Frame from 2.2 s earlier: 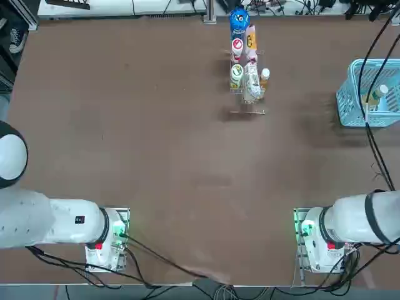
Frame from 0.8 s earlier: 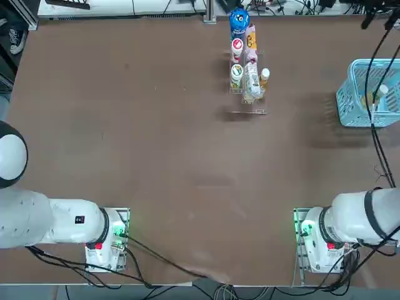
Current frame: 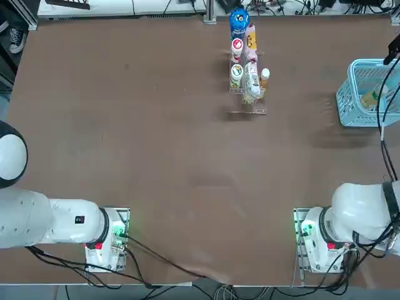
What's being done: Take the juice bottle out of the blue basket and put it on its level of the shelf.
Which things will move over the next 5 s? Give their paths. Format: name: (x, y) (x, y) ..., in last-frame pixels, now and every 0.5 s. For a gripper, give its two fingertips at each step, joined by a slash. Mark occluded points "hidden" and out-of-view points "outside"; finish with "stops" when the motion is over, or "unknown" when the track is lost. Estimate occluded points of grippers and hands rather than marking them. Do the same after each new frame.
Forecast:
right gripper: (385, 64)/(399, 66) (378, 75)/(396, 77) (372, 83)/(390, 86) (371, 86)/(389, 88) (372, 87)/(390, 89) (375, 87)/(392, 89) (375, 88)/(393, 89) (374, 89)/(392, 91) (372, 90)/(390, 92) stops

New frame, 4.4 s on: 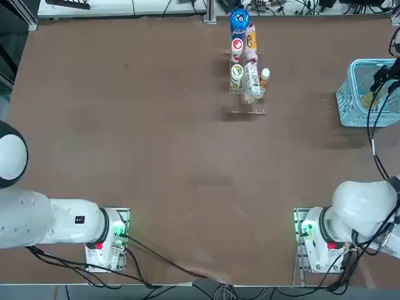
yellow juice bottle with white cap: (374, 97) (373, 97) (373, 97) (376, 93) (380, 89) (385, 75) (378, 57) (371, 40) (350, 34) (325, 37) (309, 39)
right gripper: (371, 91)/(389, 92) (372, 92)/(388, 93) (373, 93)/(387, 94) (378, 88)/(391, 89) (385, 80)/(397, 81) (392, 63)/(399, 65) (384, 44)/(394, 46) (374, 27)/(387, 28) (352, 22)/(365, 23) (327, 28)/(338, 24) (312, 30)/(320, 26)

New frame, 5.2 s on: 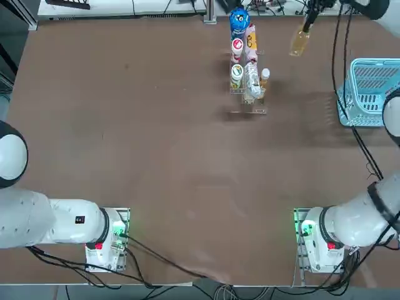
yellow juice bottle with white cap: (301, 40) (285, 43) (268, 46) (264, 47) (264, 47) (264, 47) (265, 49) (265, 50) (266, 52) (266, 55) (266, 58)
right gripper: (305, 32)/(312, 26) (287, 36)/(292, 30) (269, 40)/(273, 33) (265, 41)/(269, 34) (266, 42)/(270, 35) (267, 43)/(271, 36) (268, 43)/(271, 36) (269, 44)/(272, 37) (270, 45)/(273, 38) (269, 47)/(272, 40) (267, 51)/(271, 43)

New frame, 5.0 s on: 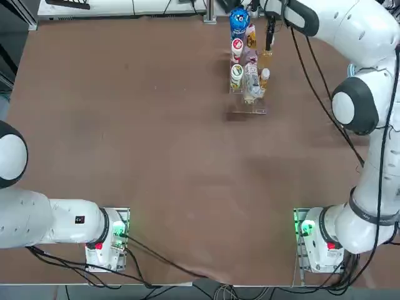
right gripper: (267, 51)/(271, 43) (265, 54)/(268, 47) (263, 56)/(266, 49) (262, 58)/(265, 50) (261, 60)/(264, 49) (261, 59)/(265, 47) (263, 52)/(266, 41) (264, 45)/(267, 35) (269, 32)/(272, 22) (291, 19)/(296, 9) (312, 15)/(323, 9)

